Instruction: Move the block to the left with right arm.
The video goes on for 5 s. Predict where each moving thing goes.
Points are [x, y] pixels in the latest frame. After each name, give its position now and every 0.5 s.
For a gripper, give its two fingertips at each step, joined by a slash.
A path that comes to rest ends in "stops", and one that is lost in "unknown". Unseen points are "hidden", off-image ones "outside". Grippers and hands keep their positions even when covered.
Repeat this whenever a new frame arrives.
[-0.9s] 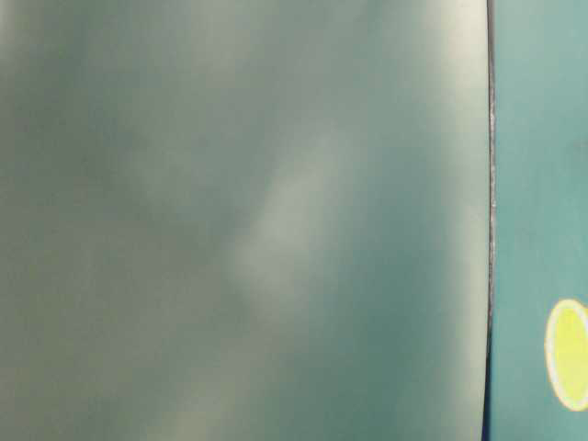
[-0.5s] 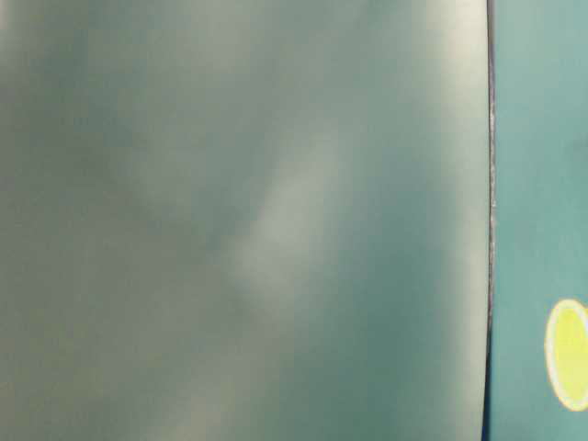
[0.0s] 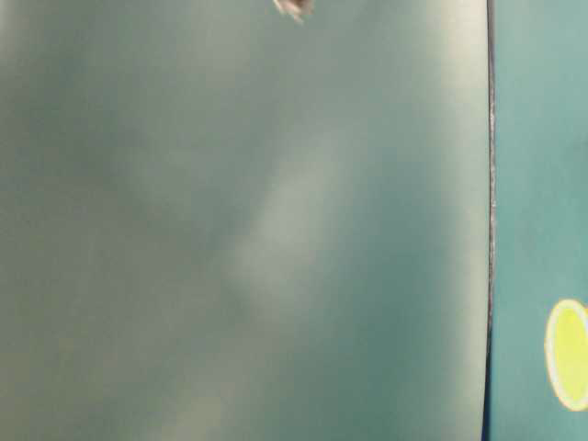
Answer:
orange block: hidden hidden hidden hidden hidden hidden hidden hidden [506, 153] [366, 327] hidden
black robot gripper: [309, 12]/[300, 20] [425, 83]/[413, 95] outside outside outside outside outside outside [498, 157]/[489, 160] [359, 332]/[352, 318] outside

